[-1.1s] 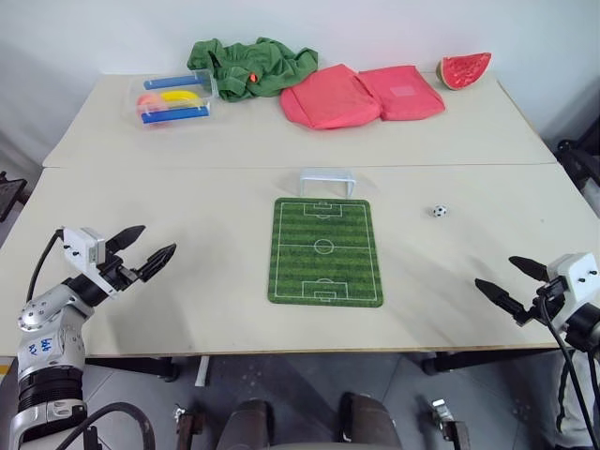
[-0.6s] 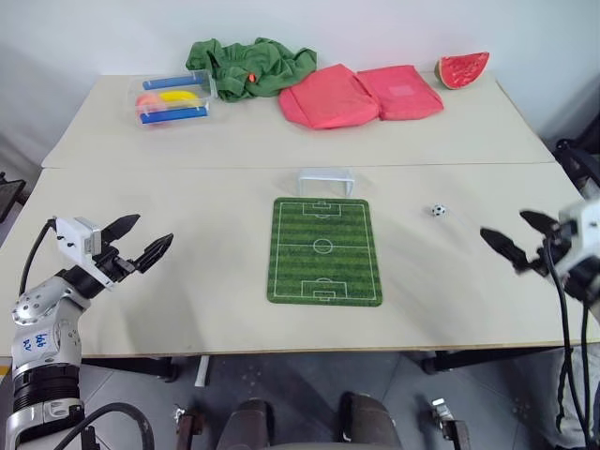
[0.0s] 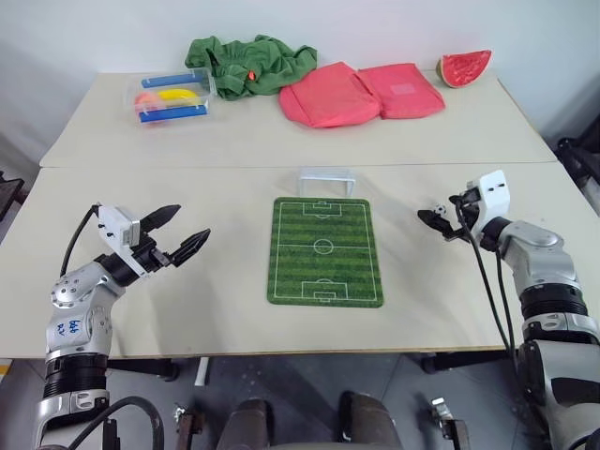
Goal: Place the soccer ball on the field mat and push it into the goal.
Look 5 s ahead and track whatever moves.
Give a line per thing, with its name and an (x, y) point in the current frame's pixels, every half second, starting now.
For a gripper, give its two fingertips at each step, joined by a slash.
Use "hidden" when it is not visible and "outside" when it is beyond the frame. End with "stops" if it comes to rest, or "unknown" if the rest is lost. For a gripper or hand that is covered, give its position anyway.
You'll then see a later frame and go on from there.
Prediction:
small soccer ball: (440, 212) (432, 209) (407, 225) (365, 252) (324, 279) (316, 288) (316, 291) (317, 292) (315, 266) (310, 223) (305, 181)
left gripper: (181, 205)/(210, 229) (178, 211)/(209, 233) (183, 219)/(211, 244) (193, 235)/(217, 264) (202, 252)/(222, 284) (203, 247)/(223, 280) (202, 240)/(223, 272) (204, 238)/(224, 270) (206, 235)/(225, 268) (207, 233)/(226, 266) (208, 230)/(227, 263)
right gripper: (417, 212)/(449, 198) (414, 213)/(433, 204) (393, 228)/(401, 221) (355, 258)/(358, 248) (317, 287)/(315, 275) (308, 299)/(305, 279) (306, 301)/(302, 275) (306, 297)/(303, 284) (314, 271)/(313, 266) (328, 230)/(328, 225) (341, 188)/(342, 184)

